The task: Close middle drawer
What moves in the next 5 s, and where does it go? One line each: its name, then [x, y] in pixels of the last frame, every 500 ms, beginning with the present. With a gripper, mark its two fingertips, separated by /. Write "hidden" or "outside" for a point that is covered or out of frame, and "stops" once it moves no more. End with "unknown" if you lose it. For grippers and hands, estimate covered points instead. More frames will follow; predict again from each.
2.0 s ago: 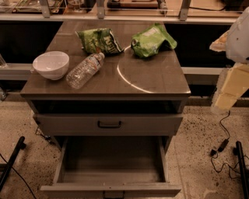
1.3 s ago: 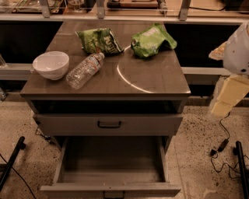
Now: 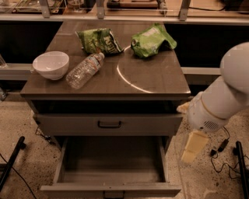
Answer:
robot gripper: [177, 109]/[185, 162] [158, 141]/[170, 188] [142, 169]/[154, 197] [138, 185]/[144, 197] [137, 194]/[139, 197] [136, 196]/[139, 197] [137, 191]/[139, 195] [138, 189]/[140, 193] [138, 190]/[140, 194] [138, 190]/[140, 194] [137, 187]/[139, 191]

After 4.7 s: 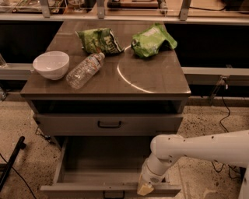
robot gripper: [138, 190]/[140, 194] [137, 185]/[139, 189] [136, 183]/[138, 187] [136, 182]/[138, 186] [136, 181]/[138, 185] [141, 184]/[143, 188] [141, 186]/[143, 190] [140, 187]/[142, 191] [140, 187]/[142, 191] [138, 183]/[140, 187] [133, 173]/[135, 178]

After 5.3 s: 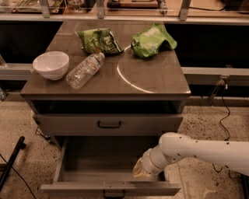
robot gripper: [133, 173]/[135, 177] [138, 175]/[140, 180] [141, 177]/[142, 182] [142, 171]/[146, 193] [144, 160]/[154, 197] [141, 161]/[149, 197] [140, 163]/[145, 197] [139, 166]/[143, 195] [138, 168]/[141, 192] [136, 168]/[139, 188] [133, 164]/[135, 182]

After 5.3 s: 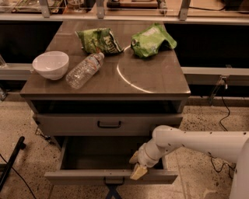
gray drawer with black handle: [112, 160] [112, 159] [112, 159] [112, 159] [112, 159] [112, 159] [112, 159] [112, 157] [113, 155] stops
robot gripper: [130, 162]/[132, 178] [132, 162]/[134, 176] [136, 166]/[138, 175] [139, 169]/[140, 172] [141, 173]/[142, 177] [138, 177]/[139, 181] [134, 178]/[136, 182] [131, 174]/[133, 178] [129, 169]/[130, 173] [128, 165]/[130, 168] [135, 168]/[136, 171]

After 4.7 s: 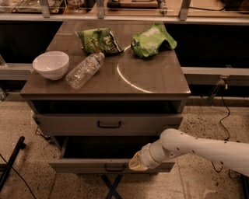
gray drawer with black handle: [113, 154] [113, 154] [113, 154] [113, 152] [113, 151] [113, 149] [113, 148] [113, 147] stops
robot gripper: [129, 165]/[131, 168] [135, 168]/[136, 172] [135, 169]/[137, 172] [133, 168]/[135, 172] [132, 166]/[134, 170] [132, 162]/[133, 166] [131, 158]/[133, 161] [130, 156]/[132, 160] [129, 155]/[131, 158] [130, 155]/[131, 158] [131, 158]/[133, 162]

